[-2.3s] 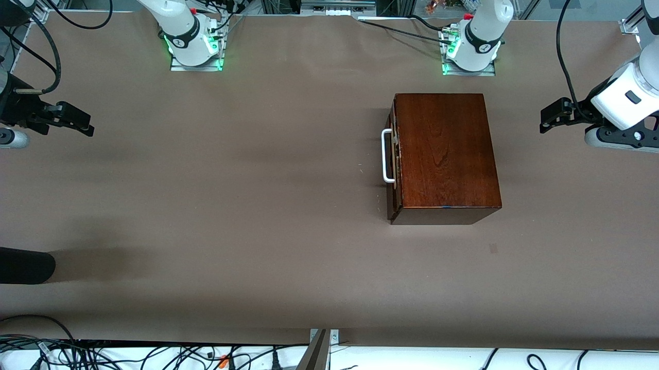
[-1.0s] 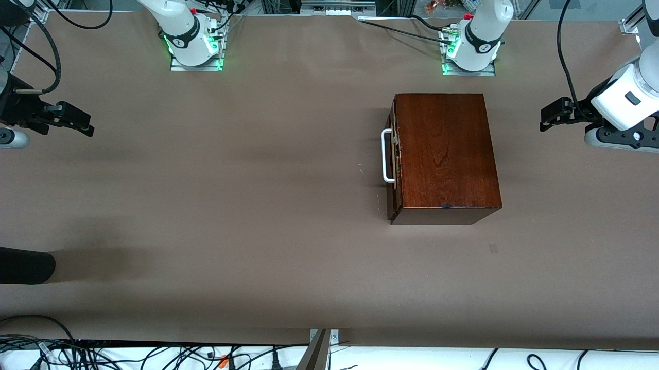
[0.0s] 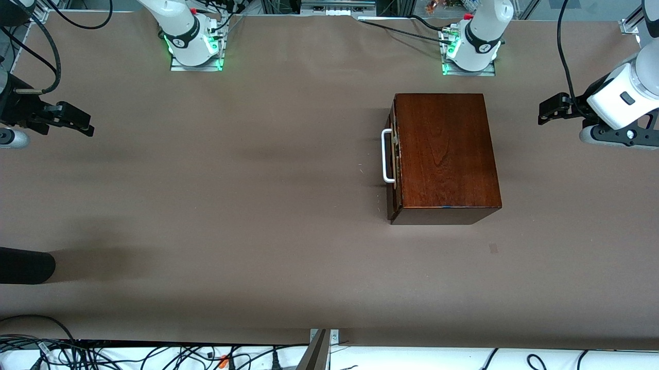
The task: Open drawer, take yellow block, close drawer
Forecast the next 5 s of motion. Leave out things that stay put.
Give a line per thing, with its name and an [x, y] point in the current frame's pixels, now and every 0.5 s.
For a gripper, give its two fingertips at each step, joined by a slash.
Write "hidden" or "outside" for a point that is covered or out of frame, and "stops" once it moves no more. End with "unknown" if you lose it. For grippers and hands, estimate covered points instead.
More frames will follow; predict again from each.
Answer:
robot's left gripper: [541, 120]/[582, 124] [496, 114]/[535, 122] [407, 137]/[442, 144] [365, 148]/[397, 153] [357, 155]/[386, 159] [359, 155]/[388, 159] [358, 155]/[386, 159] [358, 158]/[386, 160] [357, 158]/[385, 160] [352, 159]/[380, 161] [347, 159]/[374, 161]

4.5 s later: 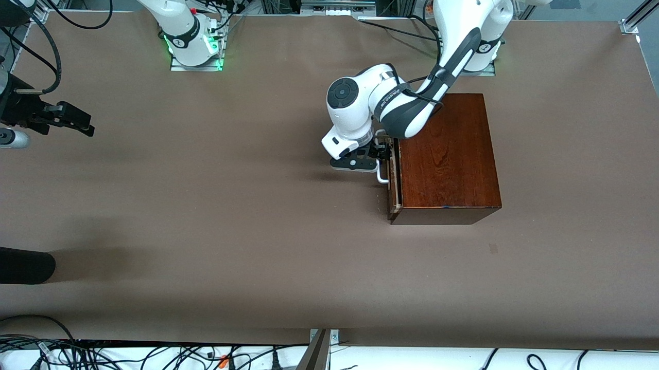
wooden drawer with white handle: [432, 156] [427, 156] [415, 156] [404, 156] stops
yellow block: hidden hidden [388, 138] [378, 138] [375, 137] stops
robot's left gripper: [352, 159]/[380, 161] [346, 159]/[374, 161] [335, 159]/[363, 161] [322, 158]/[350, 161] [322, 158]/[349, 161] [321, 153]/[349, 156] [328, 146]/[358, 148] [375, 140]/[411, 142] [458, 146]/[499, 147] [528, 136]/[572, 139] [550, 136]/[592, 135]
robot's right gripper: [49, 131]/[91, 132] [49, 131]/[91, 132] [50, 131]/[91, 132] [50, 131]/[91, 132] [50, 131]/[91, 132] [50, 131]/[91, 132] [50, 131]/[91, 132] [73, 124]/[112, 132] [177, 91]/[203, 117] [291, 79]/[299, 111] [349, 91]/[348, 122]

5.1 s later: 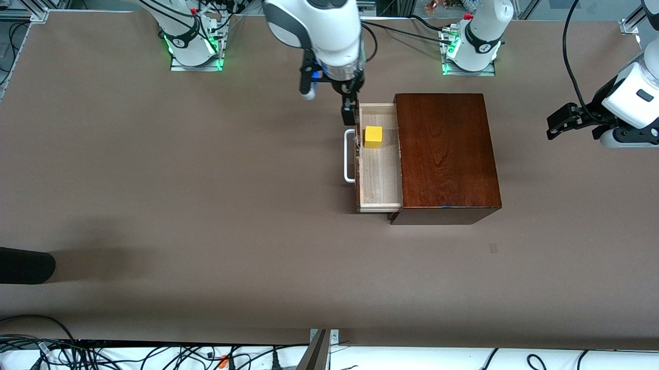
yellow block: [373, 137] [373, 137] [373, 137] [373, 137] [373, 135] [375, 125] [319, 146] [236, 190] [201, 219] [197, 232] [209, 236]
robot's right gripper: [356, 94]/[354, 124] [375, 116]/[373, 143] [373, 123]/[372, 149] [372, 123]/[372, 149] [372, 129]/[372, 144] [373, 119]/[372, 135] [314, 138]/[320, 156] [223, 187]/[237, 200] [176, 222]/[193, 227] [191, 238]/[208, 238] [201, 237]/[217, 237]

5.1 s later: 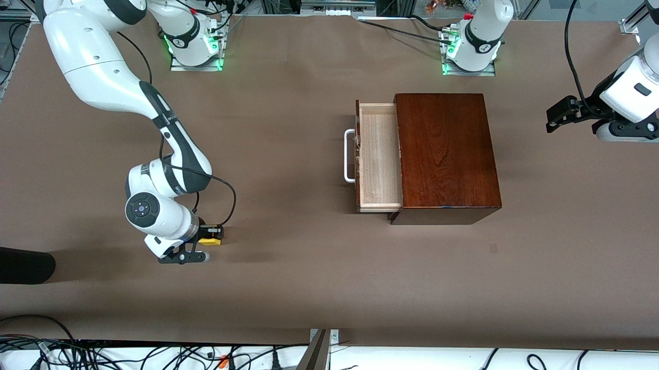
wooden drawer with white handle: [399, 156] [399, 156] [399, 156] [399, 156] [399, 156] [399, 156] [400, 156] [400, 156] [414, 156] [435, 156] [438, 156]
robot's left gripper: [549, 128]/[592, 129] [549, 128]/[592, 129] [537, 125]/[578, 128] [487, 123]/[524, 136] [404, 104]/[428, 130] [349, 118]/[356, 148] [332, 139]/[328, 166] [340, 145]/[335, 170] [358, 145]/[352, 171] [375, 152]/[369, 179] [380, 153]/[373, 180]
robot's right gripper: [201, 237]/[217, 237] [191, 239]/[219, 240] [168, 219]/[201, 220] [124, 176]/[163, 177] [75, 140]/[116, 141] [45, 123]/[87, 125] stops

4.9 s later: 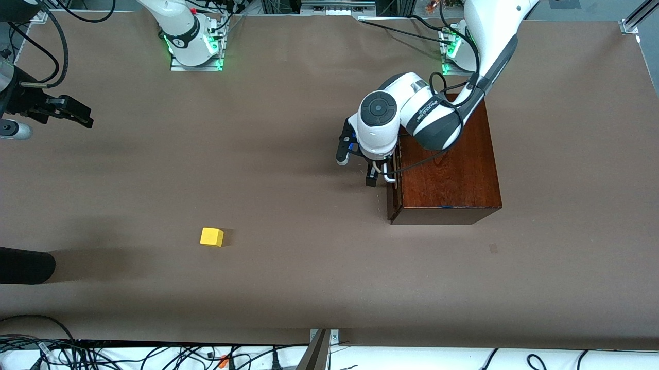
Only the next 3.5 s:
robot's left gripper: [380, 153]/[373, 180] [380, 143]/[378, 173] [411, 113]/[427, 145] [480, 121]/[510, 149] [540, 119]/[583, 135] [565, 126]/[609, 131] [560, 124]/[603, 127] [558, 127]/[601, 130]

